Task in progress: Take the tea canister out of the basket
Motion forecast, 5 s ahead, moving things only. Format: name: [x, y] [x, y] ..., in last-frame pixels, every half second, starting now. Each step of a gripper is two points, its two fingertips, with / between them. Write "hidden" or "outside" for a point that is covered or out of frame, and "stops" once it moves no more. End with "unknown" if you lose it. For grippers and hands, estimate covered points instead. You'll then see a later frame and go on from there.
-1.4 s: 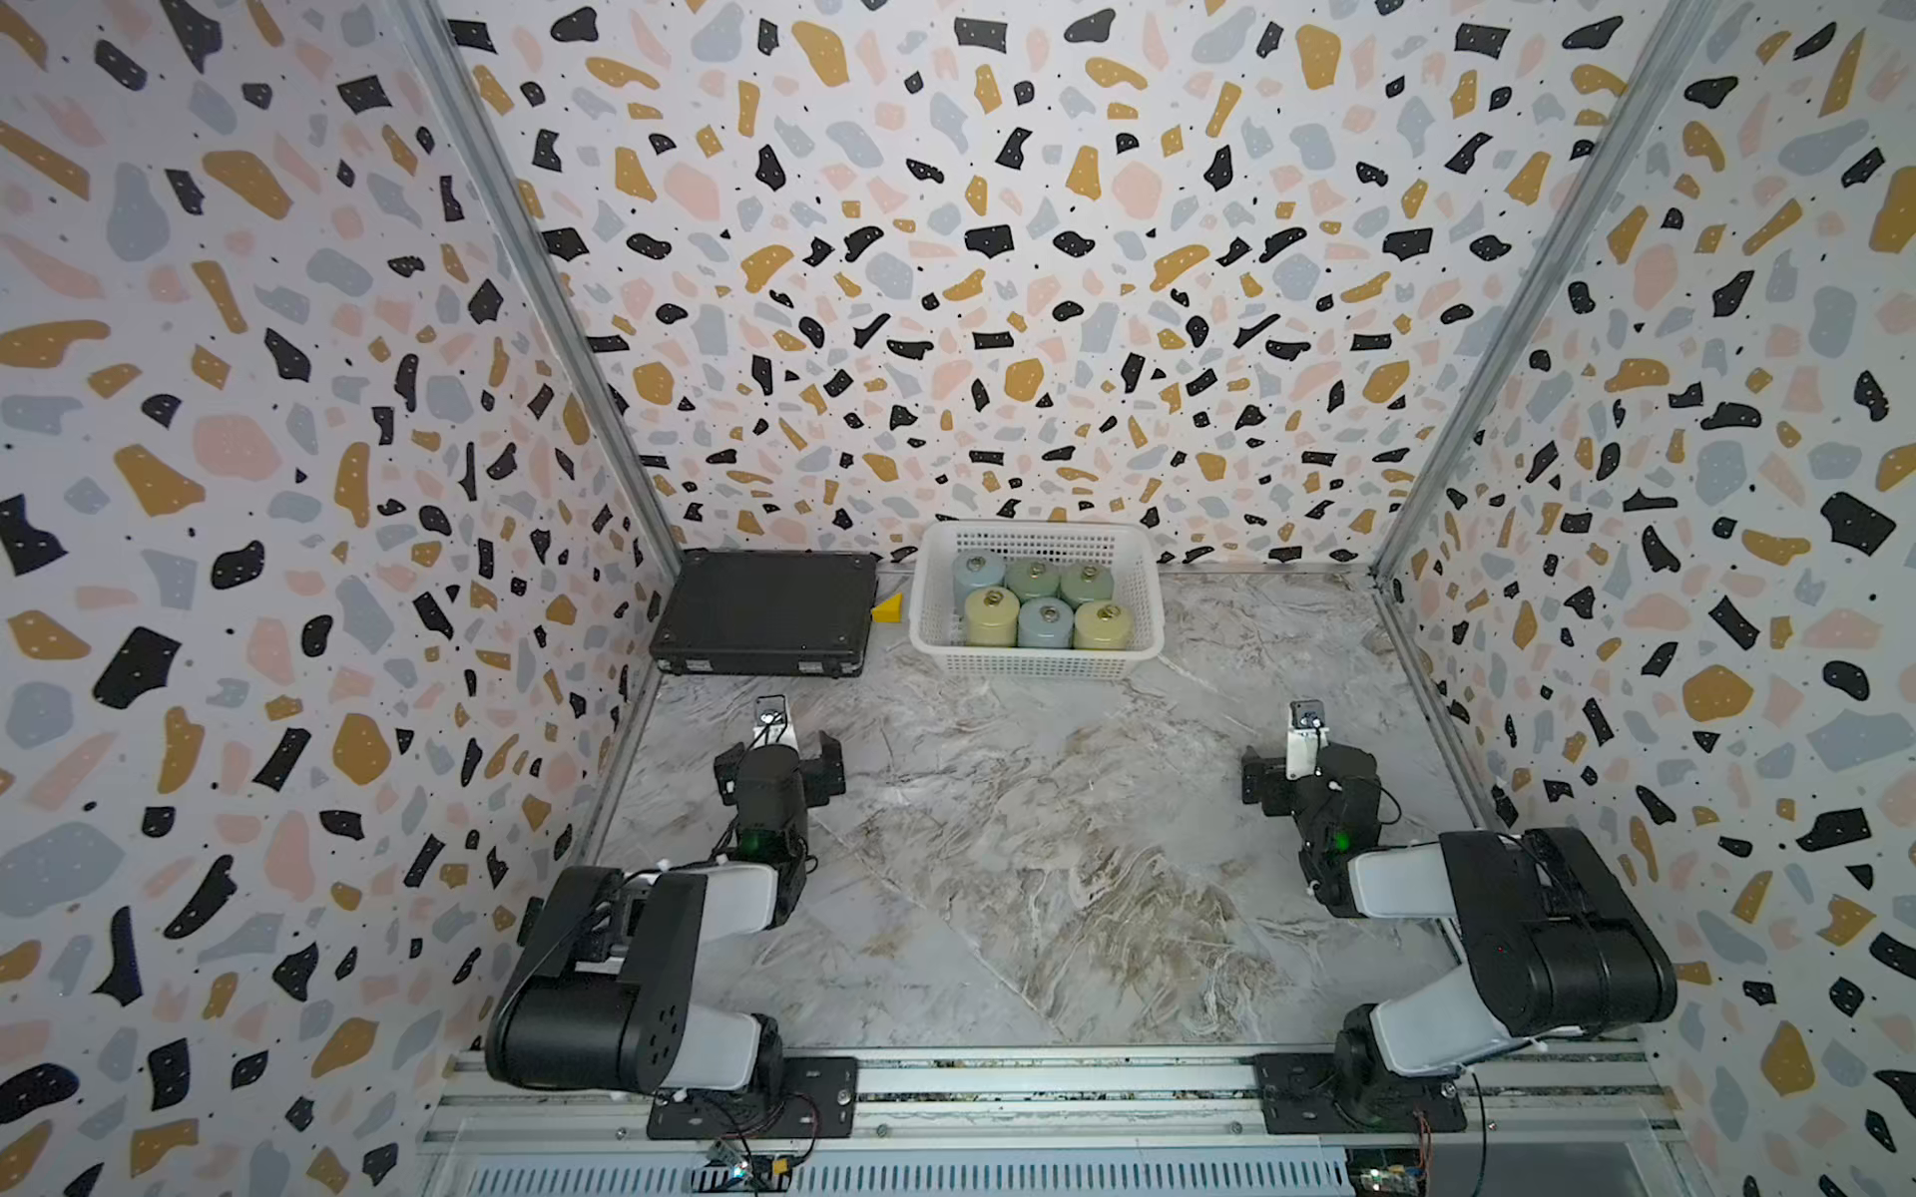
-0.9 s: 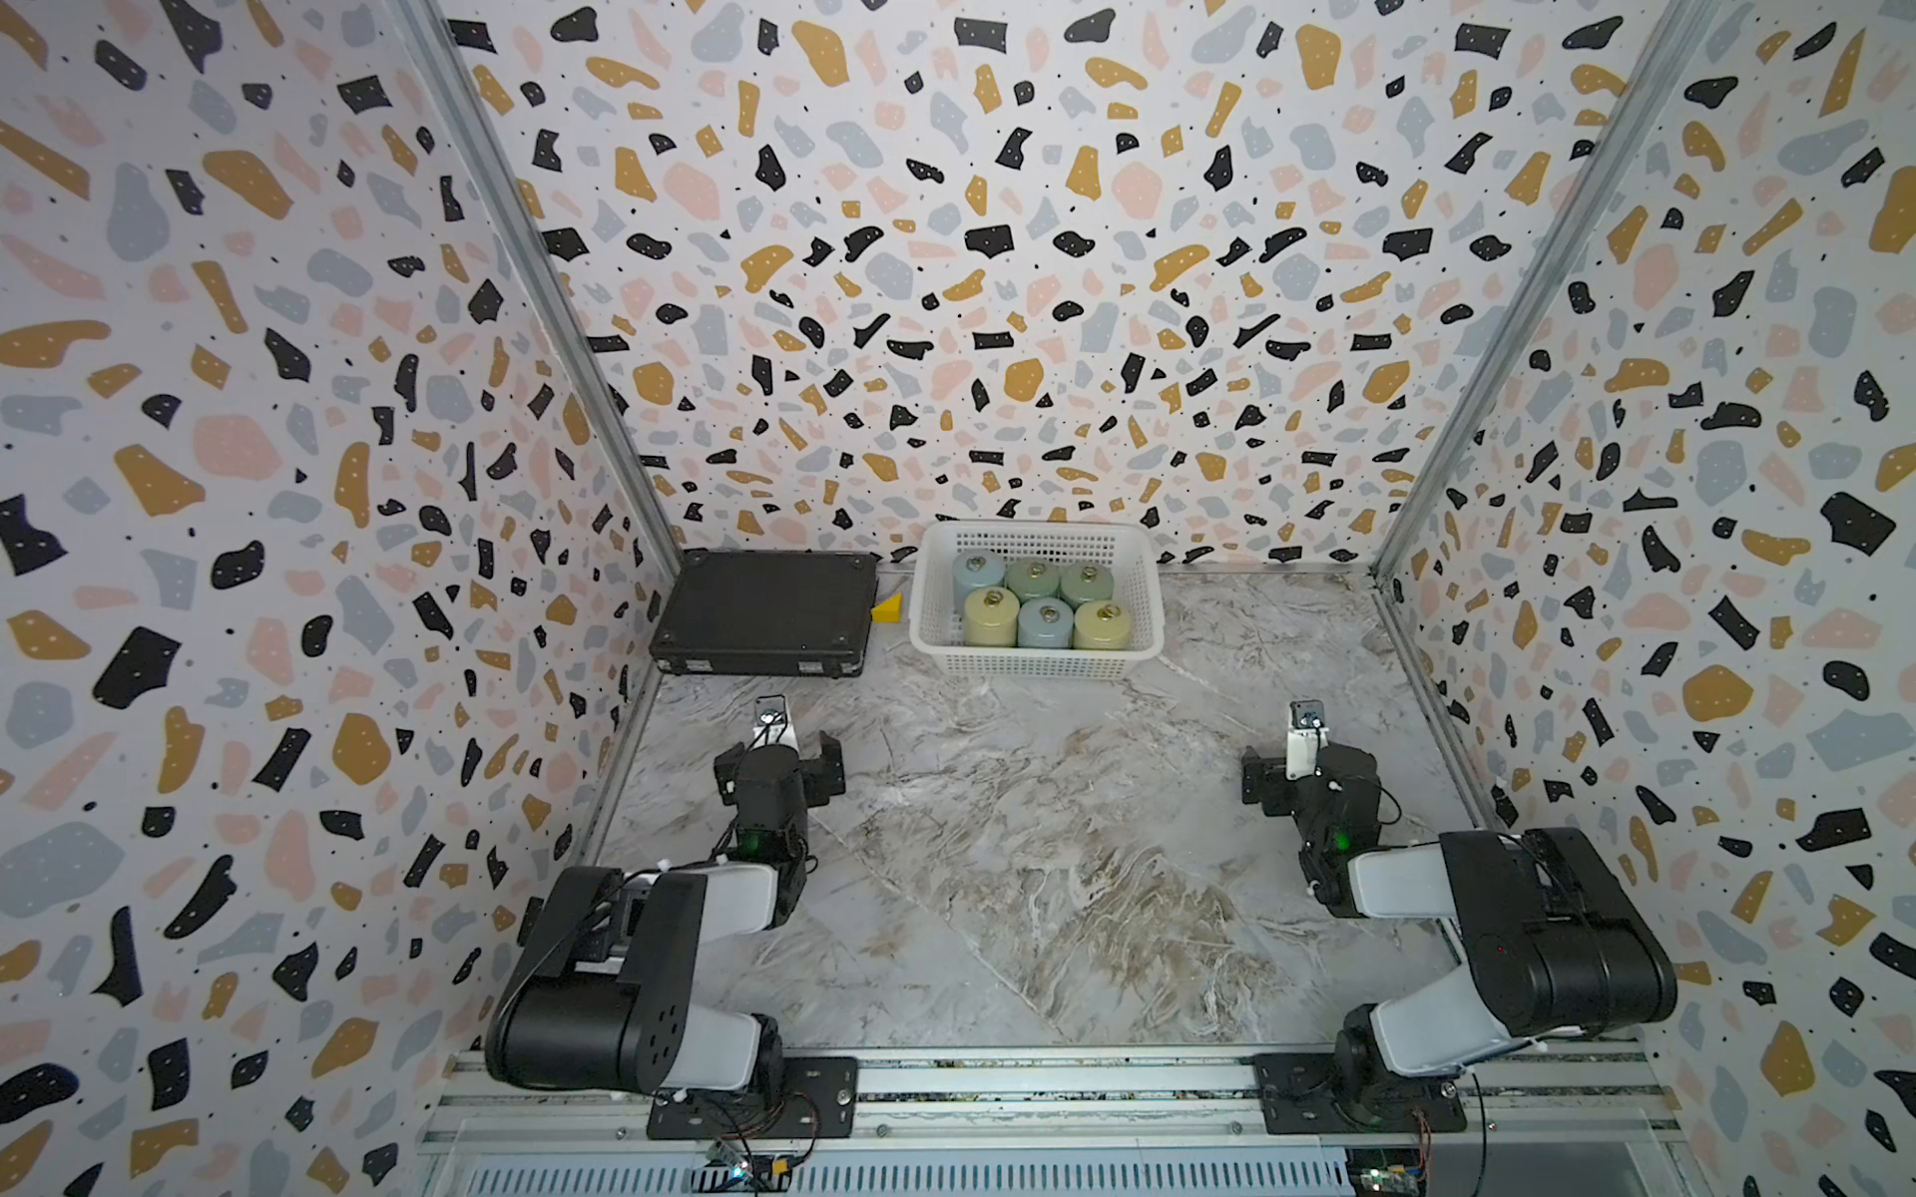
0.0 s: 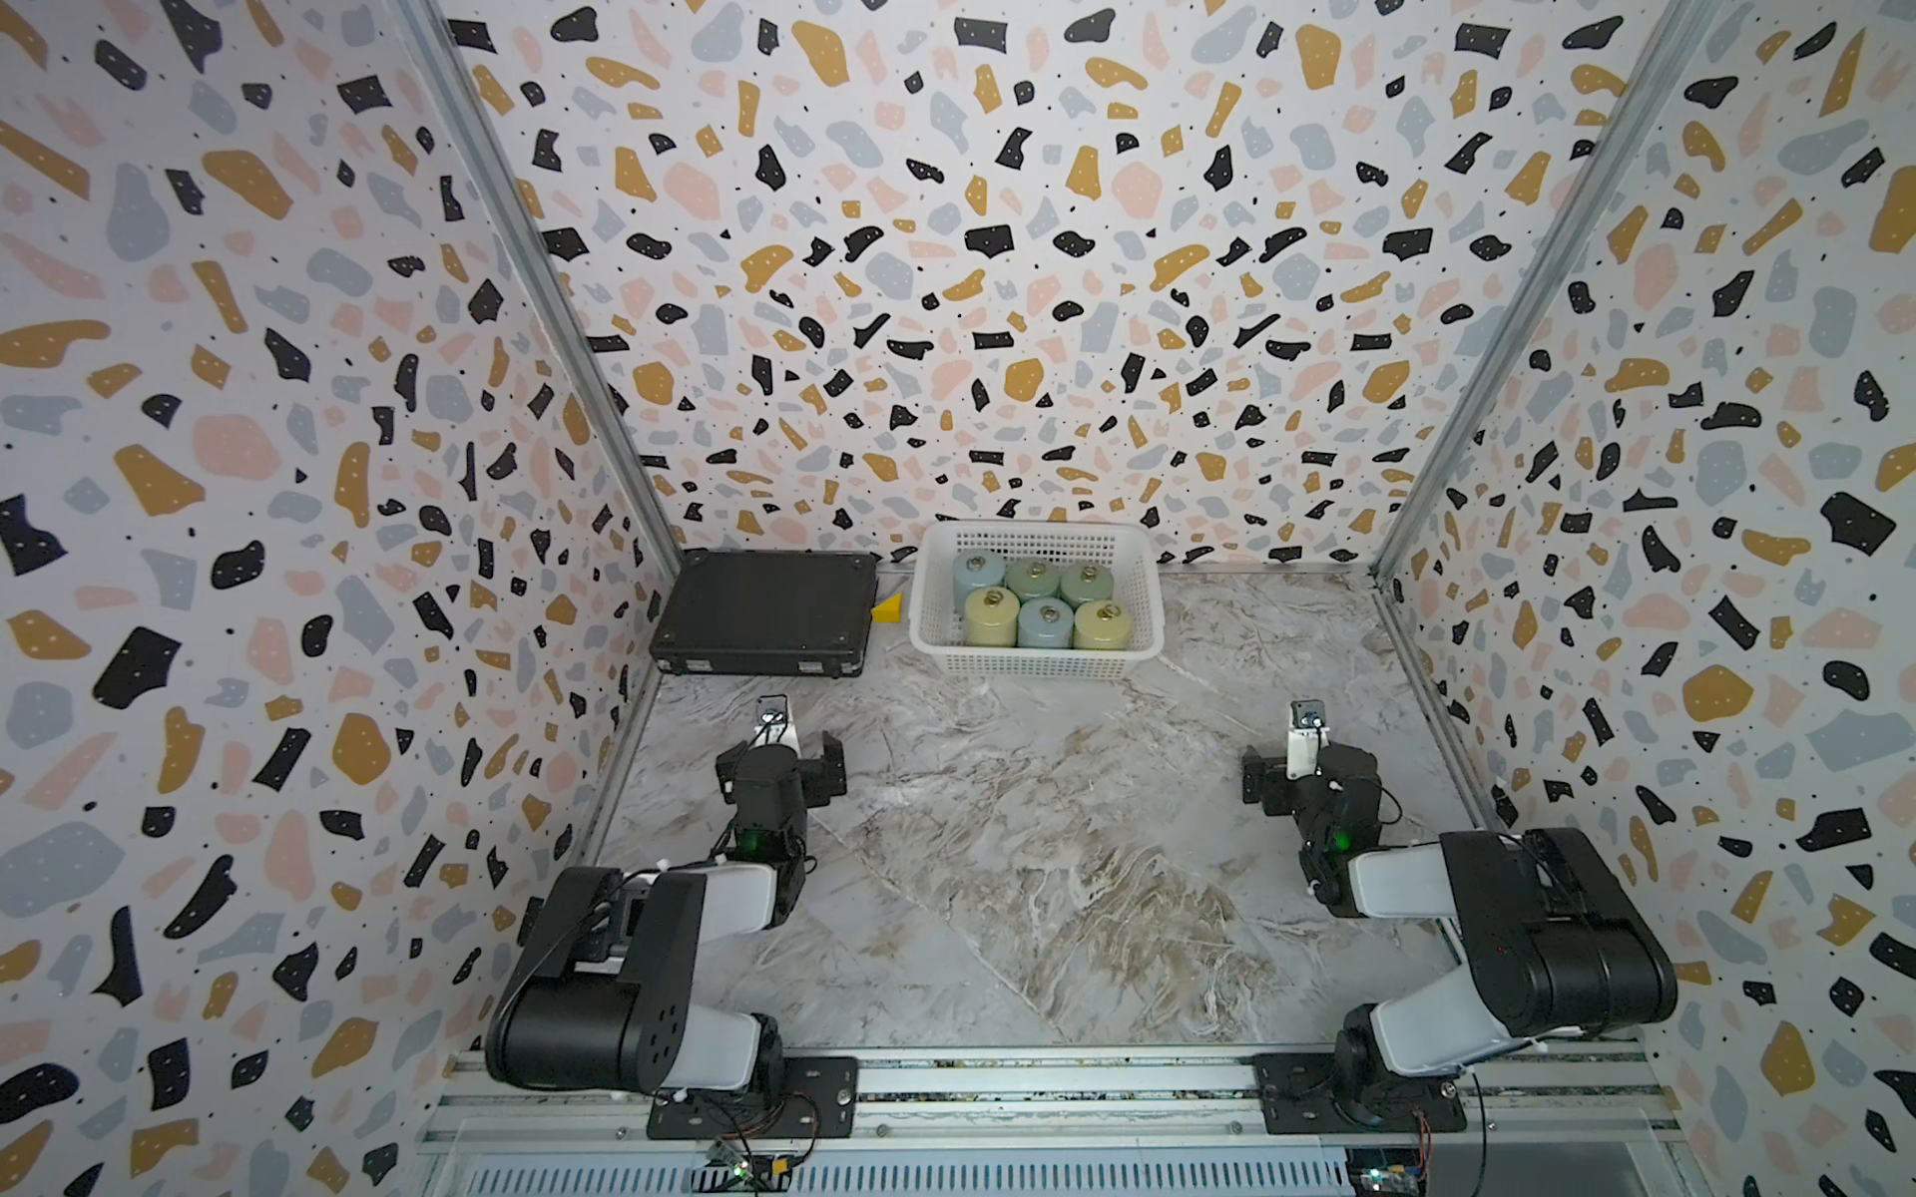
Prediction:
white plastic basket: [1036, 596] [1036, 596] [1036, 596] [1037, 597] [1043, 604] [1055, 627] [1082, 700] [1068, 715] stops
yellow tea canister: [991, 616] [991, 616] [991, 616] [992, 618] [998, 625] [1008, 649] [1031, 727] [1013, 749] stops
blue tea canister: [1045, 622] [1045, 622] [1045, 622] [1046, 625] [1052, 635] [1064, 661] [1091, 741] [1076, 755] stops
yellow tea canister: [1102, 625] [1102, 625] [1102, 625] [1103, 628] [1109, 640] [1122, 667] [1154, 747] [1139, 757] stops
blue tea canister: [982, 578] [982, 578] [982, 578] [983, 579] [989, 587] [999, 608] [1018, 679] [997, 697] stops
green tea canister: [1033, 581] [1033, 581] [1033, 581] [1034, 582] [1040, 591] [1052, 615] [1078, 688] [1059, 703] stops
green tea canister: [1087, 587] [1087, 587] [1087, 587] [1088, 588] [1096, 597] [1109, 621] [1138, 696] [1122, 709] stops
robot's left gripper: [742, 742]/[817, 732] [689, 695]/[766, 657] [786, 751]/[859, 720] [798, 766]/[874, 741] [808, 773]/[884, 751] [816, 774]/[890, 753] [827, 776]/[900, 756] [829, 777]/[903, 759] [843, 775]/[919, 762] [908, 751]/[983, 754] [966, 736]/[1026, 752]
robot's right gripper: [1253, 749]/[1328, 745] [1312, 673]/[1390, 704] [1213, 613]/[1268, 633] [1152, 604]/[1179, 611] [1144, 619]/[1154, 620] [1168, 661]/[1179, 663] [1201, 744]/[1213, 747] [1184, 748]/[1195, 749] [1163, 747]/[1233, 750] [1180, 756]/[1251, 764] [1174, 764]/[1244, 770]

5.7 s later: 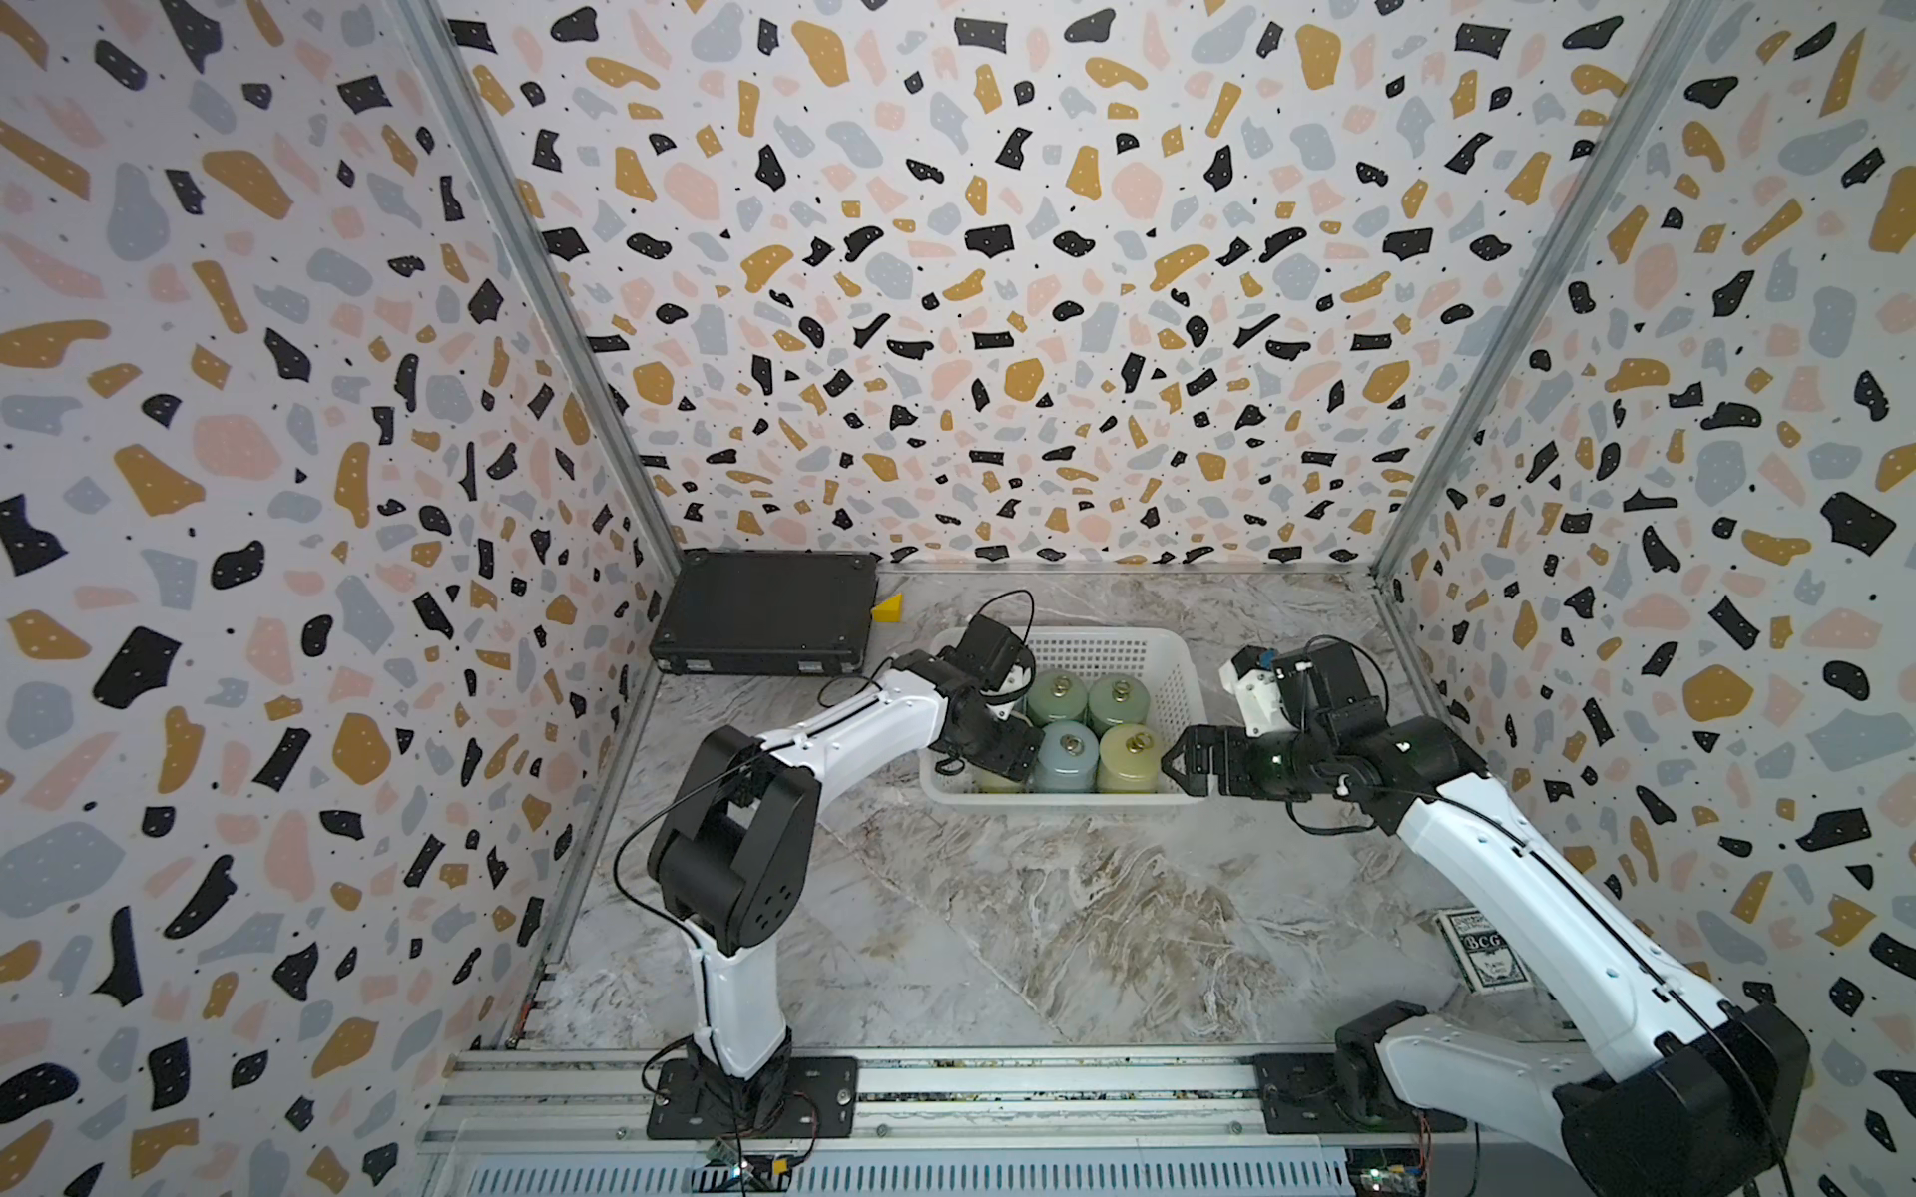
yellow tea canister: [1003, 757] [1003, 757] [998, 755] [985, 742] hidden hidden hidden hidden hidden [991, 877] [991, 877]
robot's left gripper: [977, 737]/[1034, 758] [982, 733]/[1036, 754] [977, 732]/[1029, 751] [957, 714]/[1017, 727] [925, 798]/[990, 810] [927, 861]/[991, 874] [955, 861]/[1016, 874] [968, 860]/[1029, 874] [965, 860]/[1038, 876] [948, 830]/[1026, 844] [895, 796]/[979, 801]
robot's right gripper: [1162, 765]/[1230, 770] [1157, 762]/[1225, 765] [1152, 761]/[1219, 765] [1130, 768]/[1195, 768] [1091, 772]/[1155, 766] [1083, 778]/[1148, 768] [1089, 777]/[1155, 767] [1090, 778]/[1156, 767] [1091, 780]/[1157, 769] [1093, 769]/[1161, 756] [1088, 746]/[1160, 732]

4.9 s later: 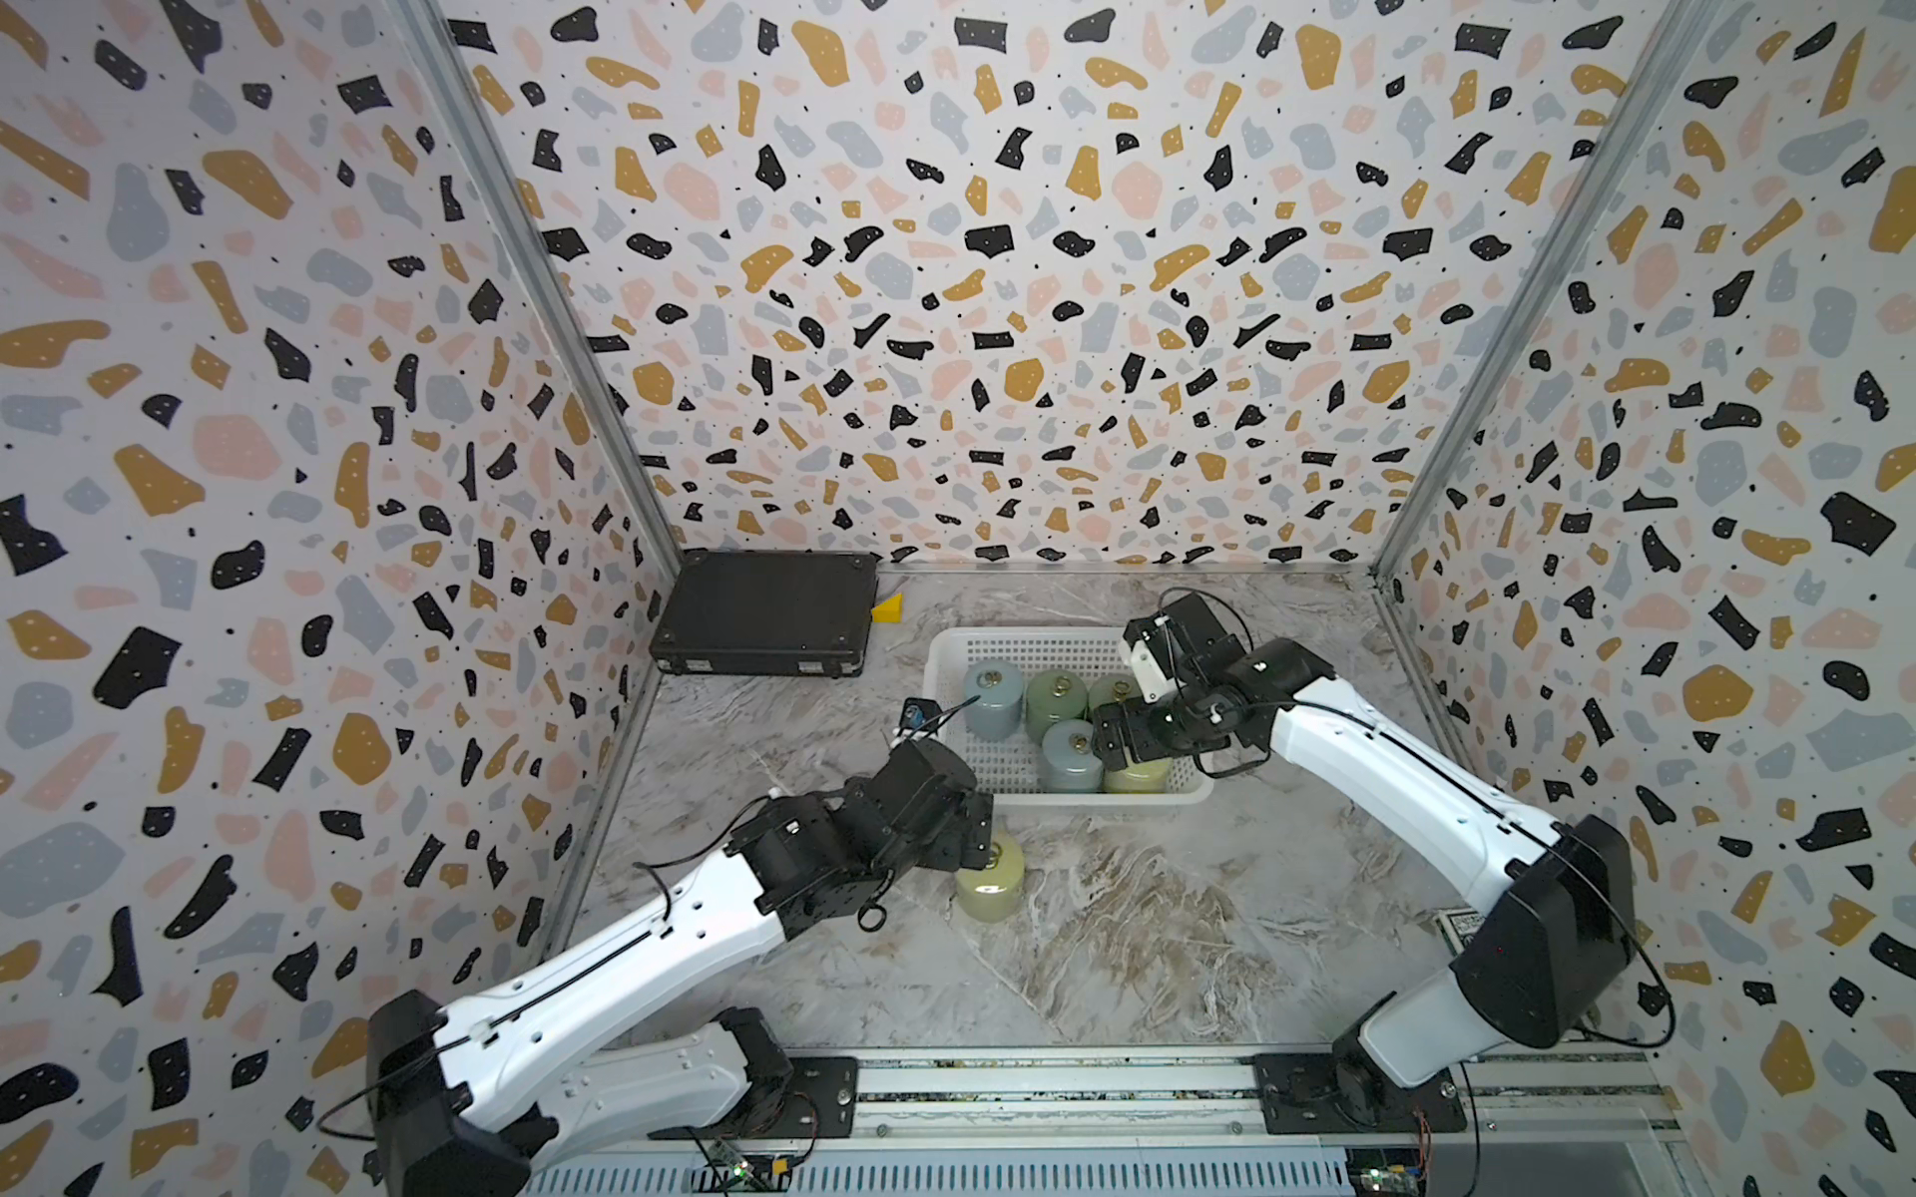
blue tea canister: [1072, 757] [1072, 757] [1069, 757] [1064, 757] [1059, 757] [1055, 757] [1056, 757] [1066, 756] [1080, 755] [1111, 763] [1132, 856]
robot's left gripper: [903, 798]/[987, 804] [872, 795]/[957, 795] [868, 795]/[952, 793] [864, 793]/[947, 790] [863, 794]/[947, 790] [860, 798]/[944, 794] [858, 798]/[942, 795] [857, 798]/[940, 794] [859, 798]/[942, 795] [868, 796]/[950, 795] [880, 807]/[960, 810]
robot's right gripper: [1092, 749]/[1165, 735] [1072, 764]/[1139, 753] [1040, 783]/[1107, 771] [1027, 764]/[1095, 750] [1020, 755]/[1086, 738] [1019, 763]/[1084, 745] [1024, 764]/[1089, 744] [1033, 764]/[1090, 745] [1048, 744]/[1108, 724] [1079, 755]/[1144, 732] [1096, 853]/[1161, 826]

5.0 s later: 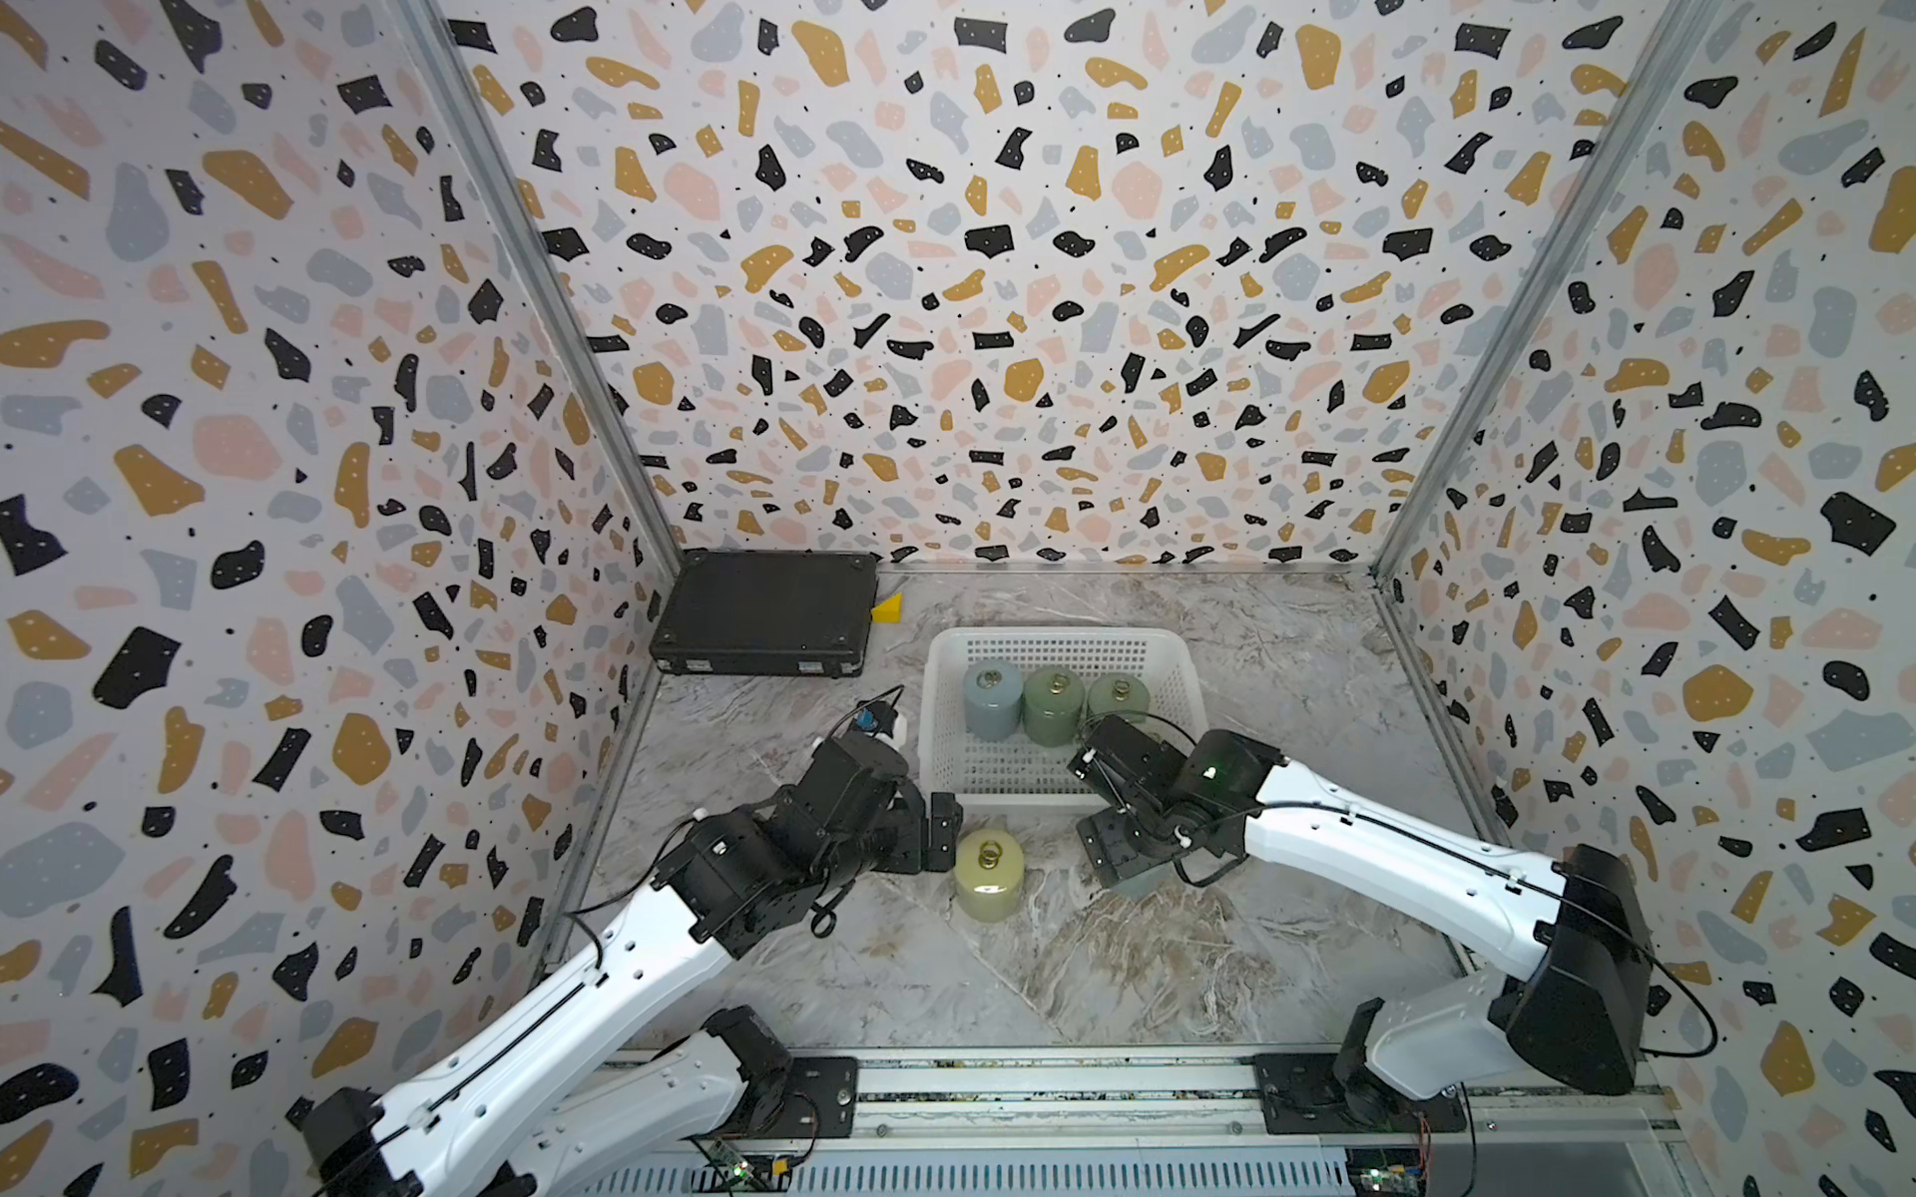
blue tea canister: [1135, 856] [1092, 858] stops
robot's left gripper: [880, 806]/[961, 808] [873, 820]/[952, 822] [869, 822]/[948, 824] [867, 822]/[947, 824] [867, 822]/[947, 824] [868, 823]/[949, 825] [878, 819]/[957, 822] [915, 804]/[992, 807] [945, 793]/[1020, 796] stops
robot's right gripper: [1098, 852]/[1164, 824] [1056, 848]/[1119, 822] [1050, 861]/[1110, 833] [1047, 857]/[1107, 830] [1050, 870]/[1112, 847] [1042, 876]/[1113, 853] [1049, 855]/[1125, 828] [1081, 792]/[1161, 761] [1110, 761]/[1187, 740] [1102, 762]/[1176, 749] [1098, 769]/[1168, 759]

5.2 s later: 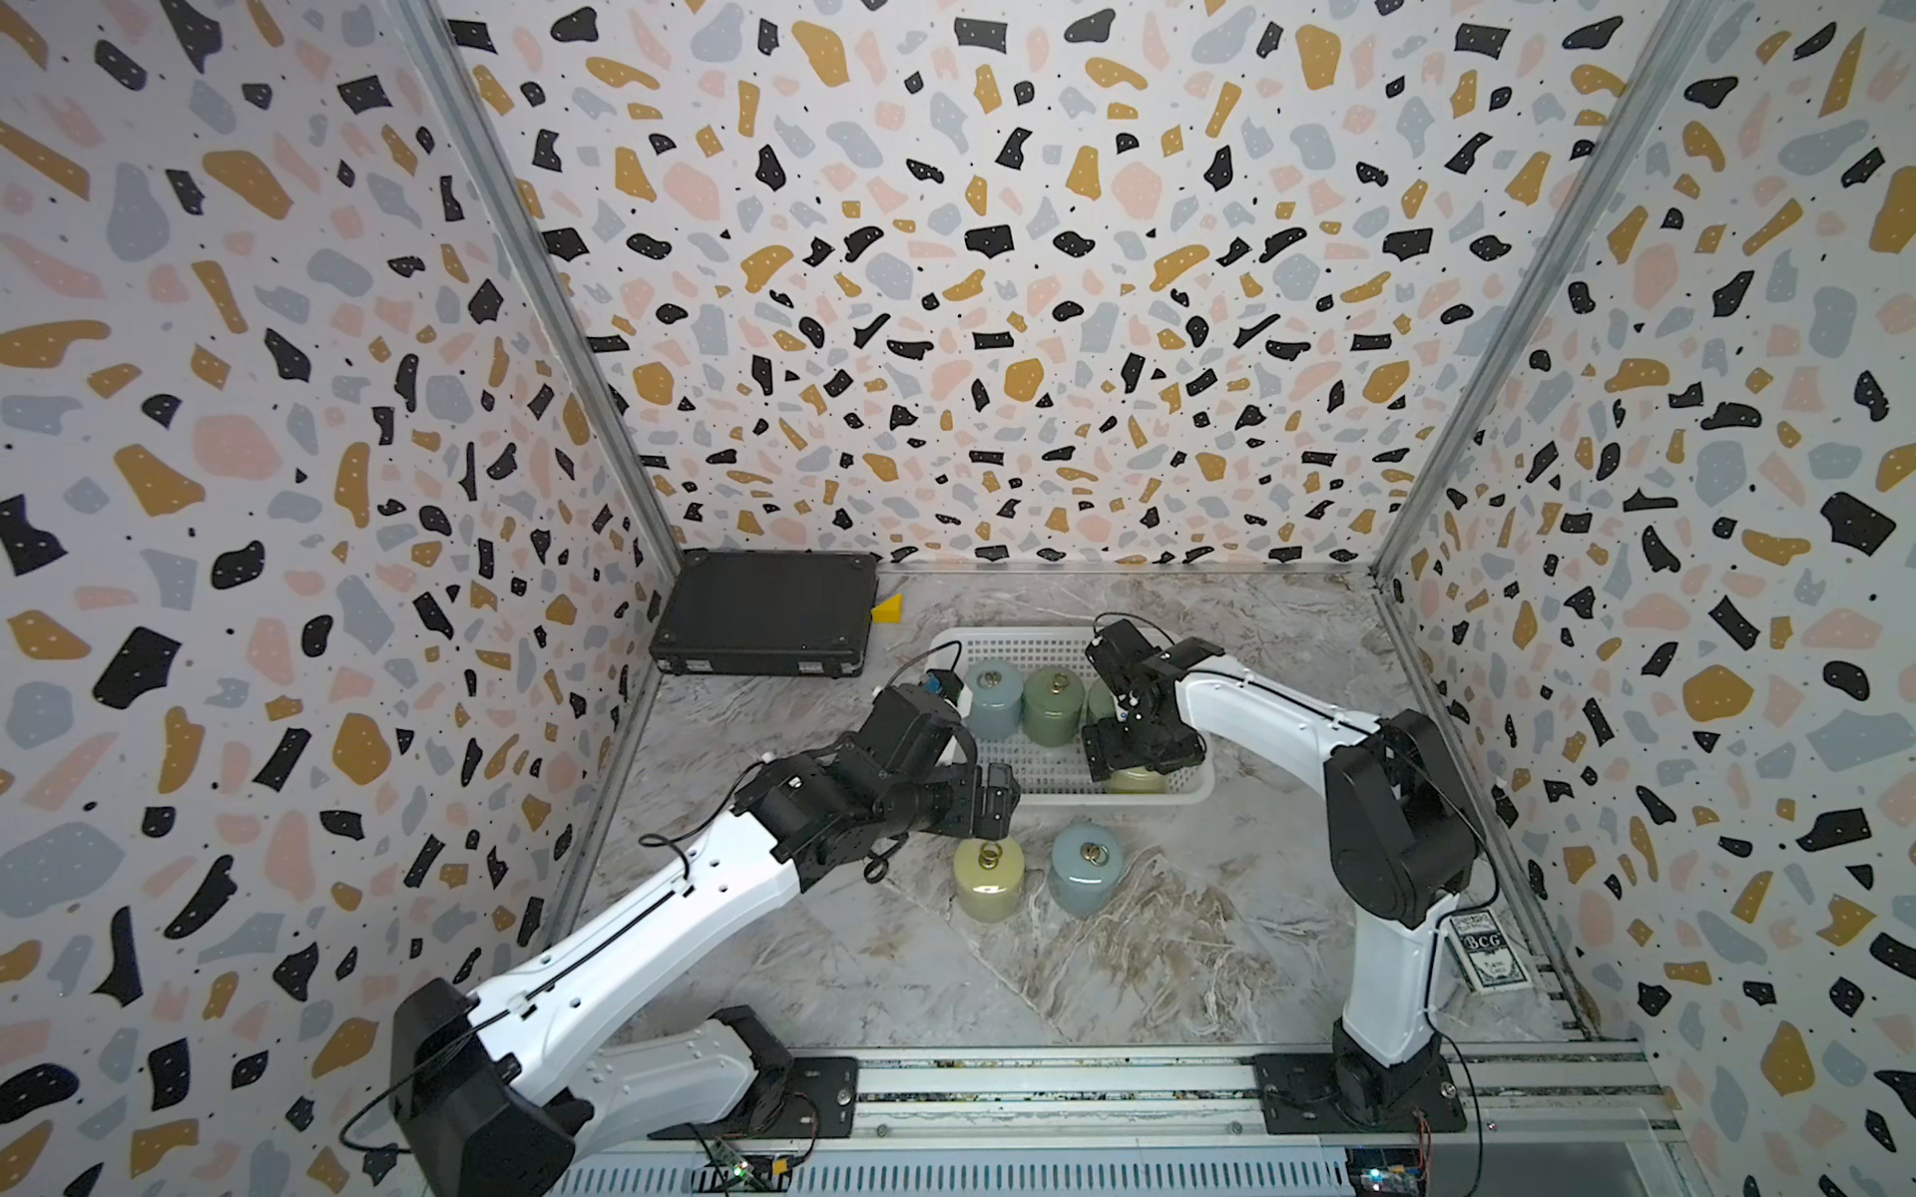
yellow tea canister: [1138, 760] [1141, 759] [1162, 777] [1189, 825] [1188, 868] stops
robot's left gripper: [943, 778]/[1019, 787] [939, 780]/[1016, 789] [939, 779]/[1015, 789] [947, 782]/[1022, 792] [945, 783]/[1020, 794] [935, 784]/[1011, 795] [934, 785]/[1011, 795] [935, 785]/[1012, 797] [945, 752]/[1023, 761] [952, 709]/[1025, 714] [957, 689]/[1020, 694]
robot's right gripper: [1100, 770]/[1166, 759] [1105, 770]/[1164, 760] [1127, 741]/[1191, 734] [1161, 832]/[1228, 823] [1153, 863]/[1218, 854] [1142, 865]/[1205, 855] [1140, 863]/[1205, 853] [1136, 852]/[1213, 840] [1154, 807]/[1235, 794] [1154, 796]/[1235, 779] [1154, 792]/[1235, 774]

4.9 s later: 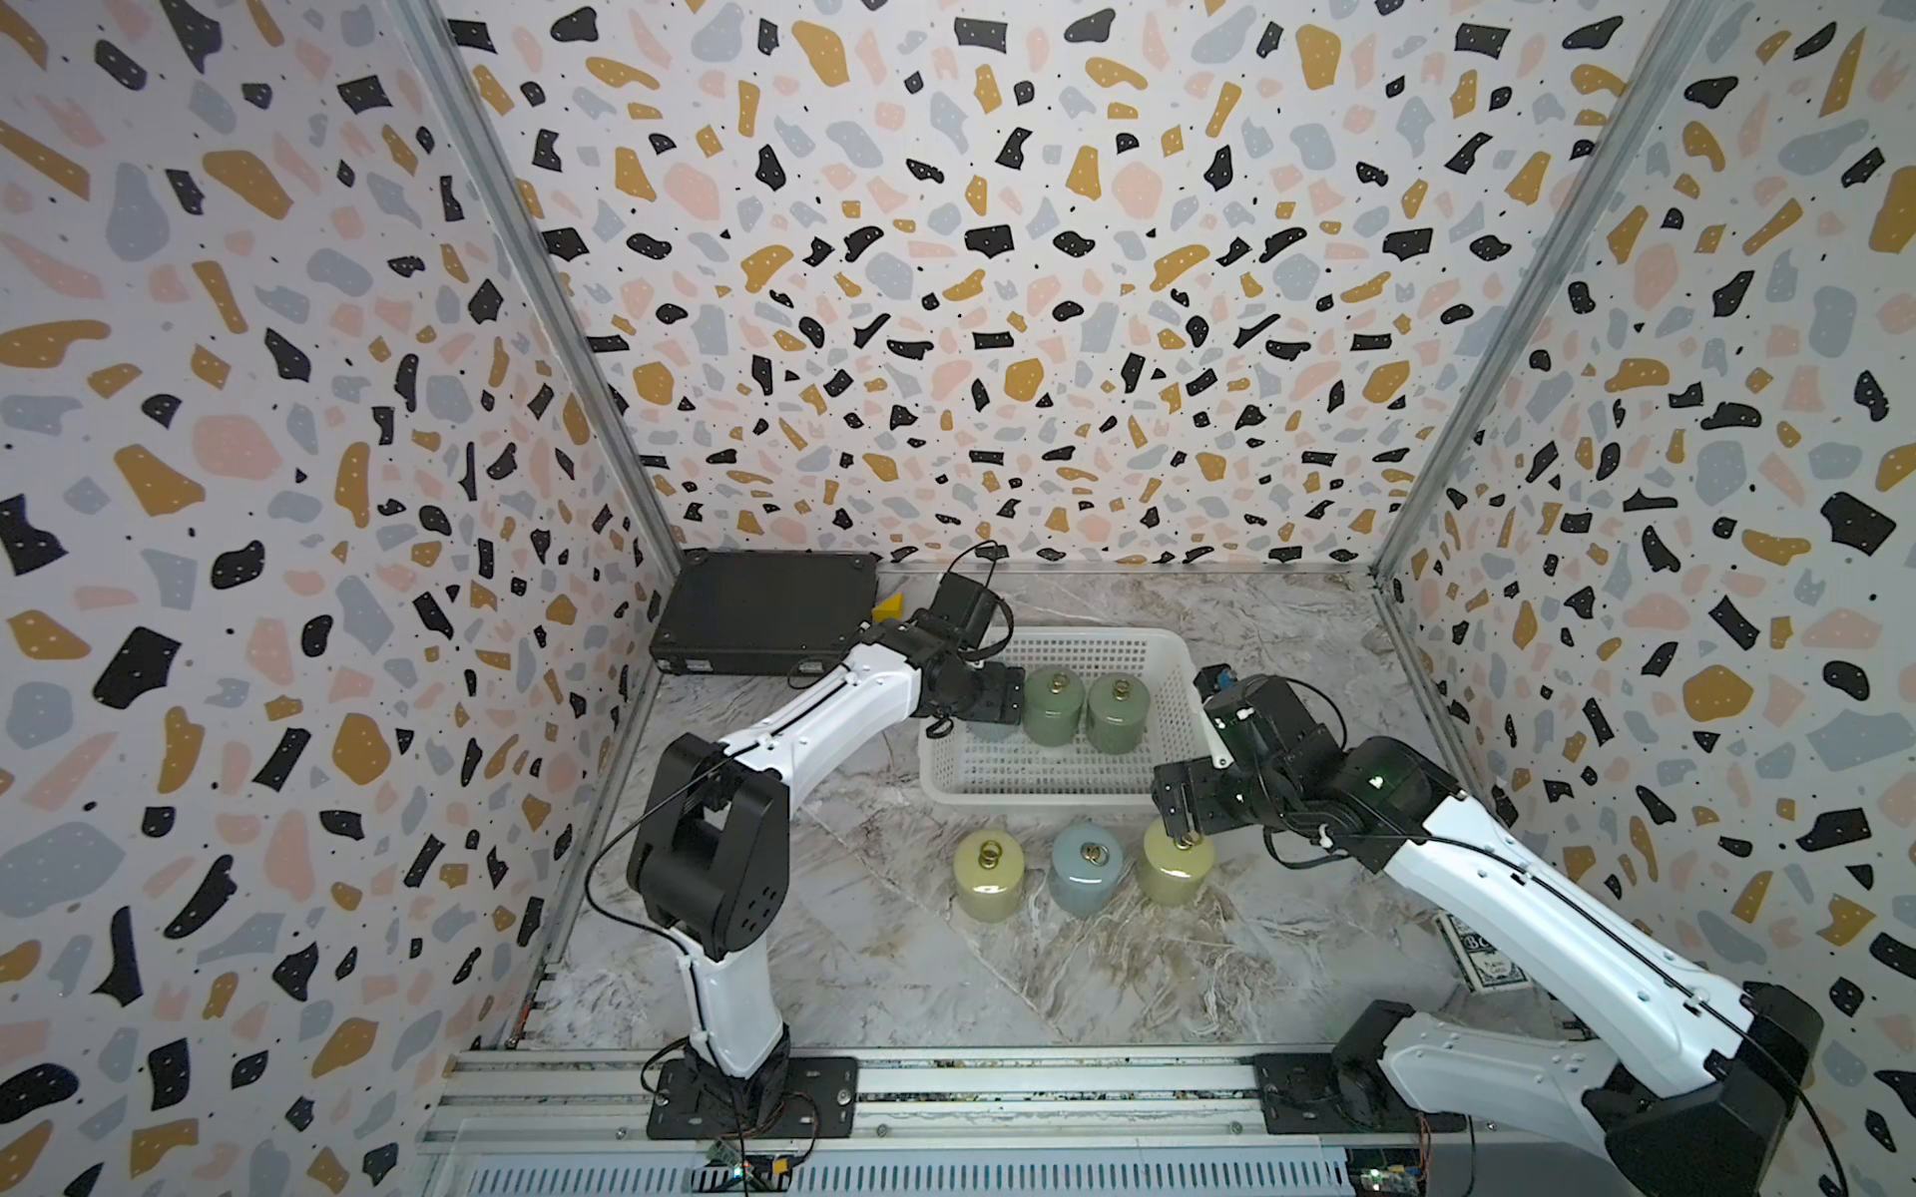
blue tea canister: [994, 700] [994, 703] [995, 704] [997, 706] [996, 706] [992, 702] [978, 688] [931, 709] hidden hidden hidden
robot's left gripper: [953, 694]/[1019, 698] [967, 687]/[1026, 696] [971, 679]/[1029, 689] [974, 686]/[1033, 697] [976, 688]/[1029, 698] [969, 682]/[1024, 689] [952, 665]/[1011, 670] [891, 707]/[958, 709] [859, 822]/[925, 822] [890, 858]/[954, 860] [887, 867]/[949, 869]
robot's right gripper: [1154, 792]/[1235, 774] [1154, 792]/[1235, 774] [1154, 788]/[1236, 771] [1153, 788]/[1235, 771] [1154, 787]/[1236, 772] [1153, 788]/[1235, 772] [1152, 788]/[1233, 773] [1119, 789]/[1195, 771] [1086, 781]/[1158, 762] stops

